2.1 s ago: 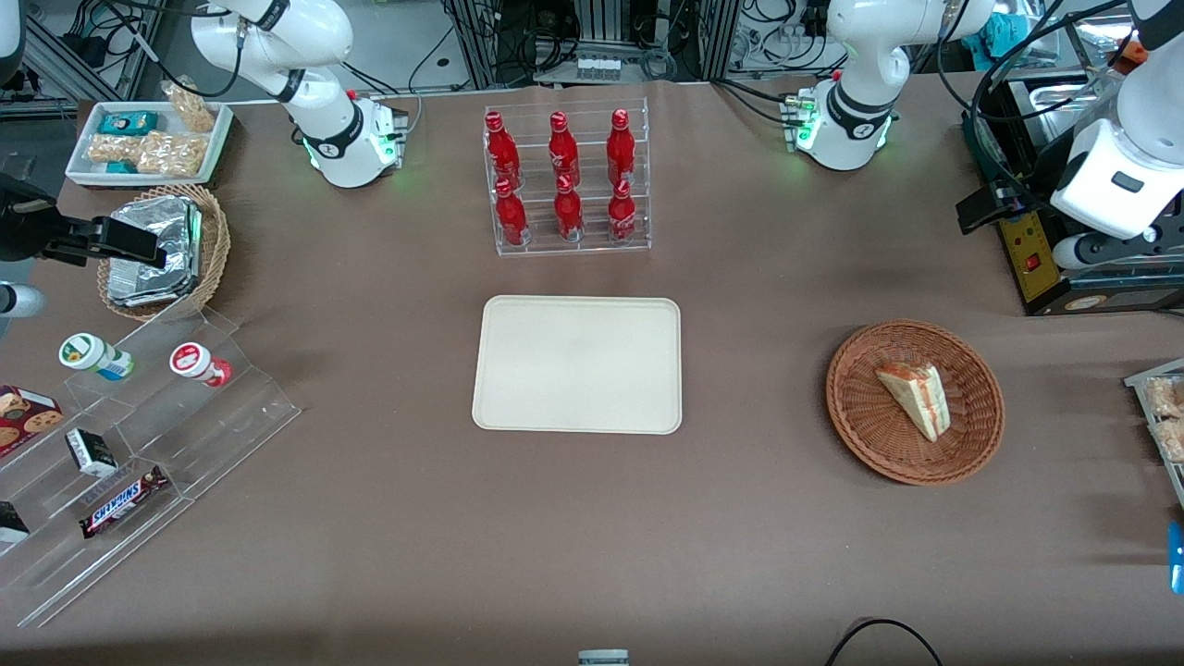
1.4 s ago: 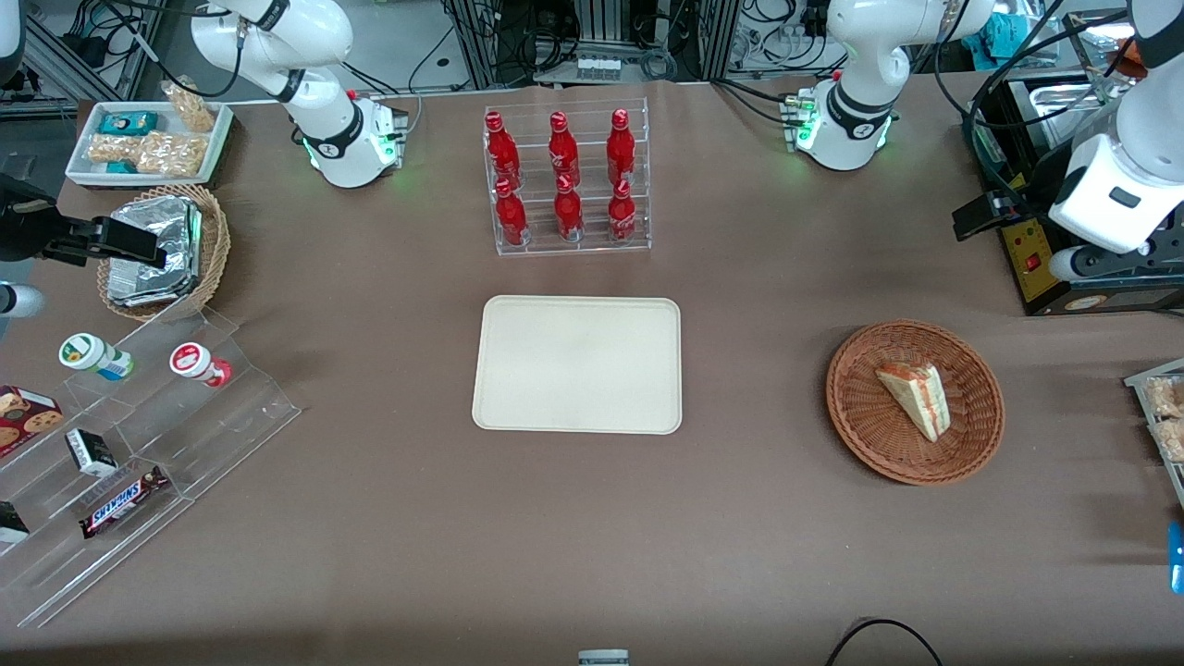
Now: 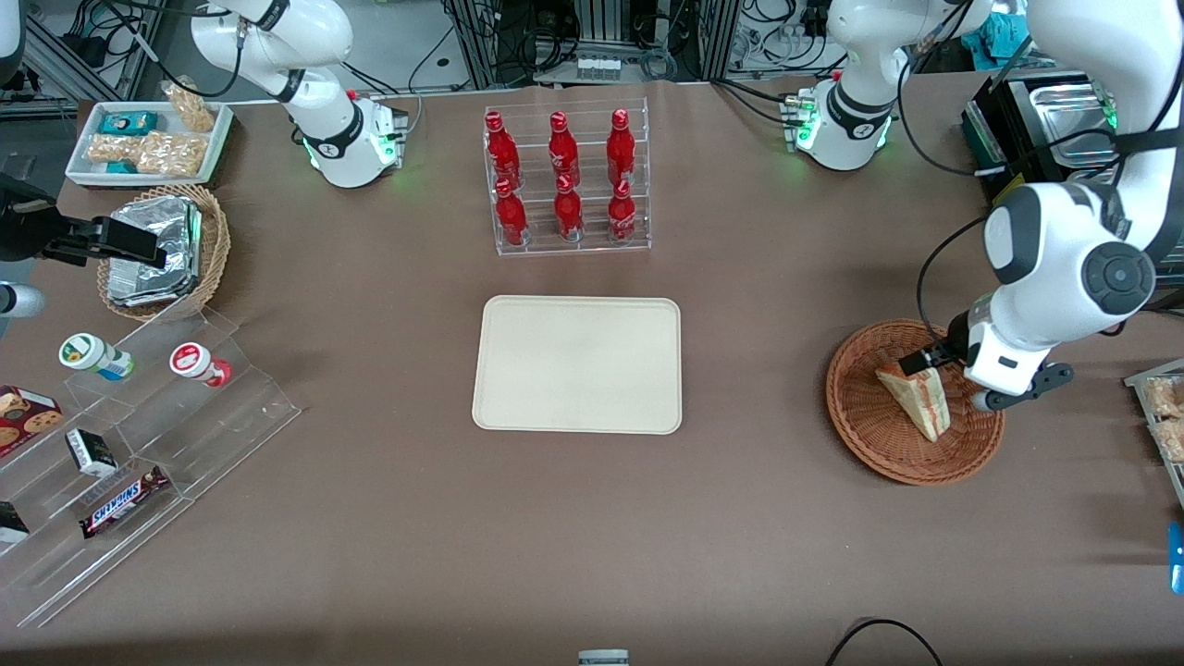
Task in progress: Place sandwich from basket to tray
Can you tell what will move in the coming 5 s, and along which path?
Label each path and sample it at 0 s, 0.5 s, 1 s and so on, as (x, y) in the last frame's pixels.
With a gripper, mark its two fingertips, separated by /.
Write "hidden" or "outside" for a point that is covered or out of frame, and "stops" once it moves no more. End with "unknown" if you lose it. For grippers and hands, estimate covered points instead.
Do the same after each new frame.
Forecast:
wedge sandwich: (916, 398) (916, 398) (916, 398) (916, 398) (894, 378) (834, 357) (755, 351) (684, 360) (626, 353) (585, 345) (574, 346)
gripper: (906, 369)/(954, 349) (893, 386)/(936, 366) (893, 393)/(932, 374) (906, 389)/(920, 382) (901, 374)/(908, 371) (835, 335)/(844, 333) (737, 322)/(746, 320) (678, 339)/(686, 338) (625, 330)/(633, 330) (578, 318)/(586, 319) (571, 329)/(579, 330)

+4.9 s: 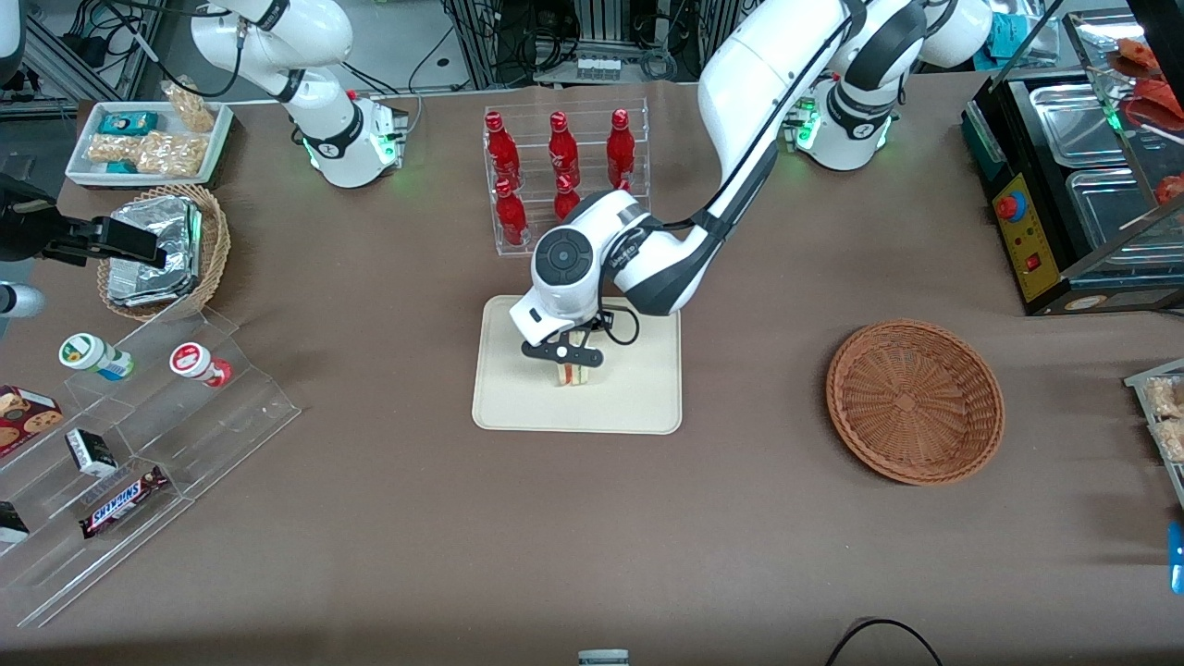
gripper: (571, 328)/(579, 329) (569, 328)/(579, 330) (560, 326)/(591, 331) (552, 324)/(599, 331) (555, 328)/(603, 335) (605, 330)/(659, 335) (716, 327)/(780, 334) (872, 311)/(943, 306) (930, 302)/(1001, 290) (944, 302)/(1015, 288) (960, 297)/(1024, 287)

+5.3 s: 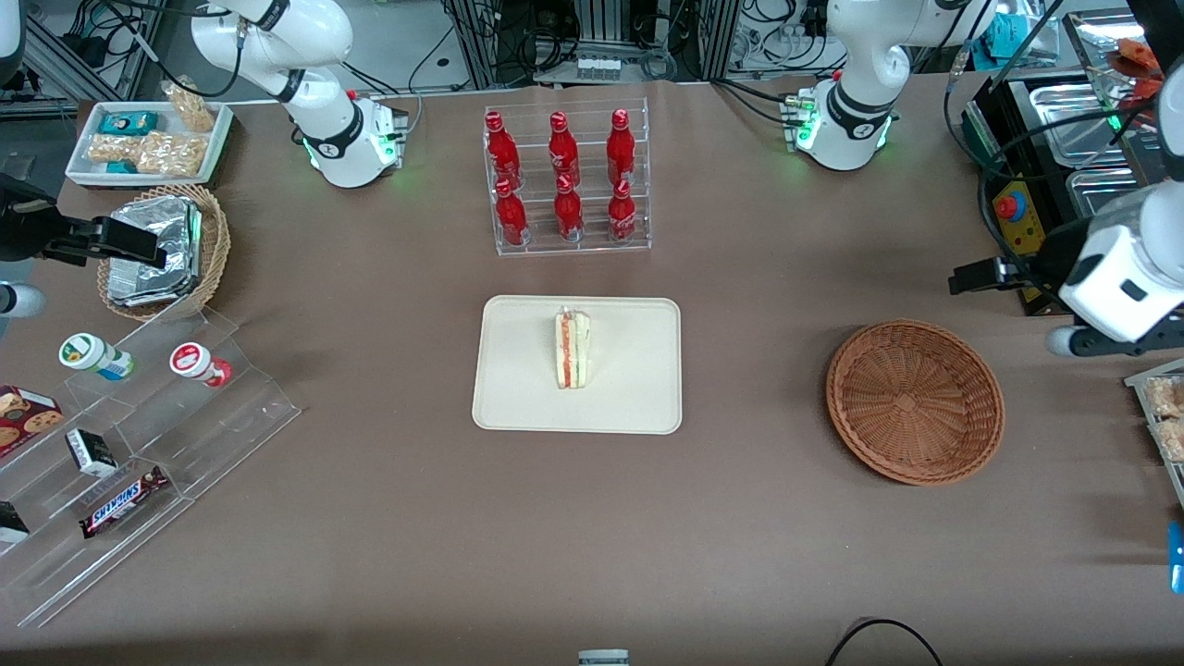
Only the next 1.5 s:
gripper: (954, 285)/(1022, 278) (952, 225)/(1027, 216) (942, 226)/(1015, 217) (944, 240)/(1016, 232)

